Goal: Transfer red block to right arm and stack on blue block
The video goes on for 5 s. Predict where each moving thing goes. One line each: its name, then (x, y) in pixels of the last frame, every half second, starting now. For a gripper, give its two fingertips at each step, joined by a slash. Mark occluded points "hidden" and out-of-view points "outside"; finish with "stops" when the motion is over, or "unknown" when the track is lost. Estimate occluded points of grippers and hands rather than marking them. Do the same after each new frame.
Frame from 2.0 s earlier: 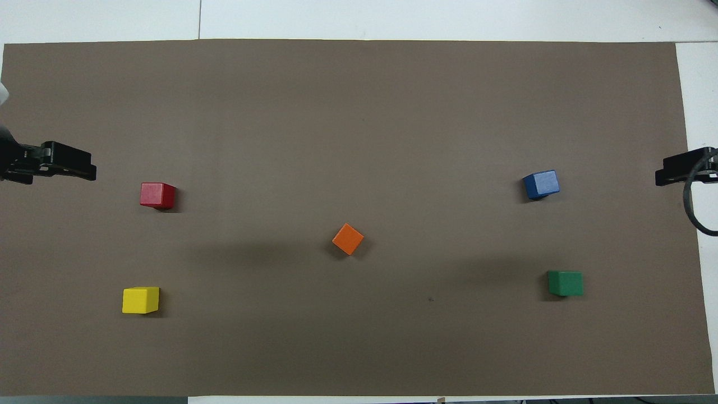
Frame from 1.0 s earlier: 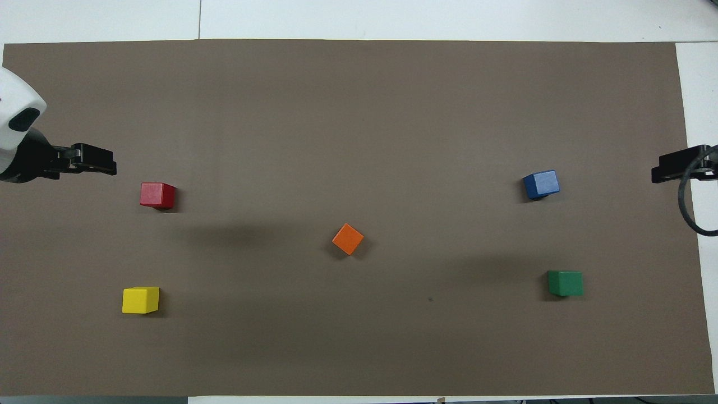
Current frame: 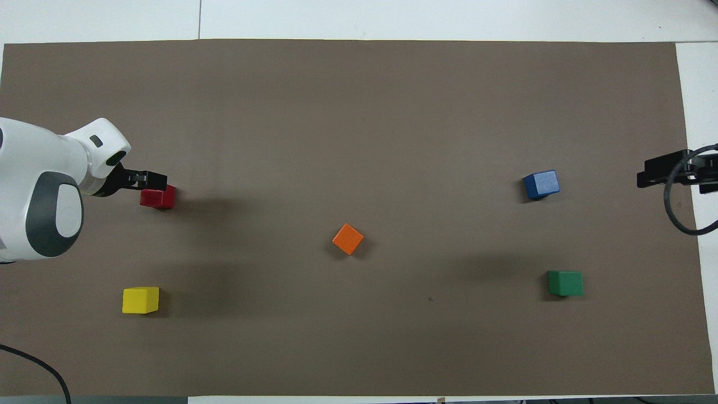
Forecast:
red block: (158, 196) (158, 196) (158, 197) (155, 201) (174, 185) (249, 188) (338, 196) (388, 197) (418, 200) (435, 211) (437, 213)
robot's left gripper: (160, 183)/(118, 182) (171, 191)/(132, 190) (176, 190)/(138, 189) (167, 194)/(145, 195) (180, 168)/(160, 185) (269, 169)/(255, 200) (354, 174)/(349, 208) (396, 172)/(398, 207) (416, 172)/(427, 204) (436, 191)/(446, 223) (436, 191)/(446, 223)
robot's right gripper: (700, 186)/(642, 180) (694, 187)/(637, 181) (687, 187)/(632, 181) (617, 174)/(587, 163) (554, 154)/(556, 143) (503, 189)/(528, 182) (497, 197)/(538, 191) (477, 196)/(517, 190) (455, 201)/(490, 193) (434, 205)/(466, 197) (420, 205)/(451, 198)

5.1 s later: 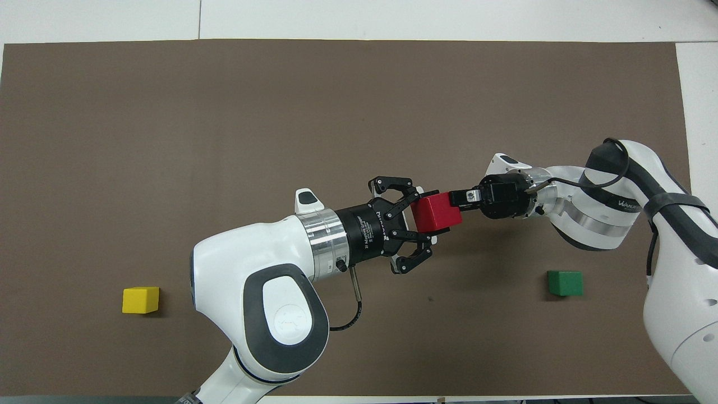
red block: (436, 213) (437, 213) (438, 213) (438, 213) (438, 213) (440, 211) (440, 209) (443, 180) (473, 152) (547, 159) (601, 163)
robot's left gripper: (436, 191)/(446, 223) (438, 192)/(447, 224) (438, 192)/(447, 224) (437, 192)/(446, 224) (438, 192)/(447, 224) (427, 179)/(443, 234) (381, 148)/(394, 203) (294, 139)/(297, 191) (211, 154)/(201, 200) (152, 181)/(116, 208) (111, 194)/(59, 200)
robot's right gripper: (420, 205)/(451, 198) (421, 204)/(453, 197) (422, 203)/(454, 197) (425, 202)/(443, 198) (425, 202)/(444, 198) (428, 198)/(447, 195) (428, 197)/(446, 193) (429, 180)/(444, 174) (470, 145)/(466, 127) (557, 152)/(534, 142) (617, 152)/(587, 150)

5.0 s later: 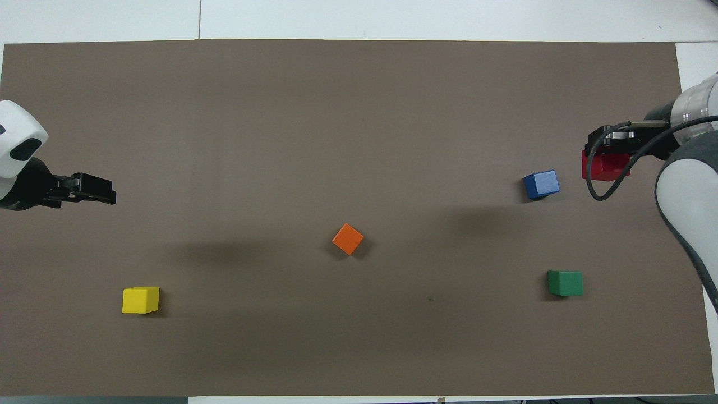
red block: (606, 164) (590, 154) (570, 155) (558, 168) (555, 178) stops
robot's left gripper: (109, 196)/(56, 200) (85, 204)/(25, 203) (117, 195)/(57, 196) (109, 201)/(49, 202) (108, 197)/(48, 198) (114, 196)/(55, 197) stops
robot's right gripper: (619, 152)/(589, 150) (600, 141)/(573, 143) (574, 140)/(549, 144) (565, 160)/(541, 164) (564, 166)/(540, 170) stops

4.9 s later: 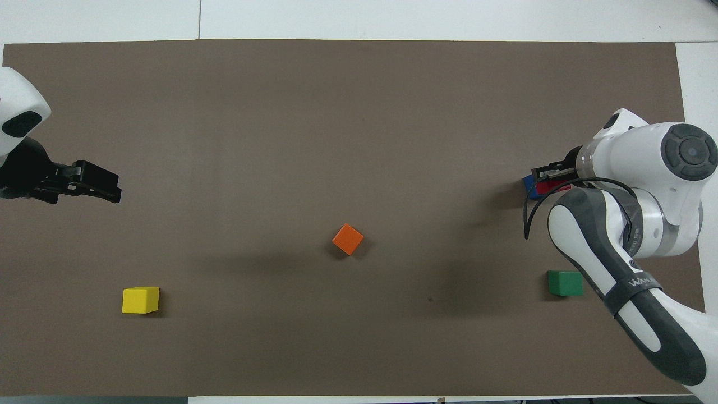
robot's right gripper: (561, 169)/(538, 173) (561, 169)/(537, 173) (570, 168)/(530, 176) (581, 162)/(540, 170) (606, 160)/(560, 167) (651, 181)/(598, 187) (713, 178)/(652, 182) outside/(657, 181) (703, 182)/(645, 185) (698, 182)/(640, 185) (696, 183)/(638, 186)

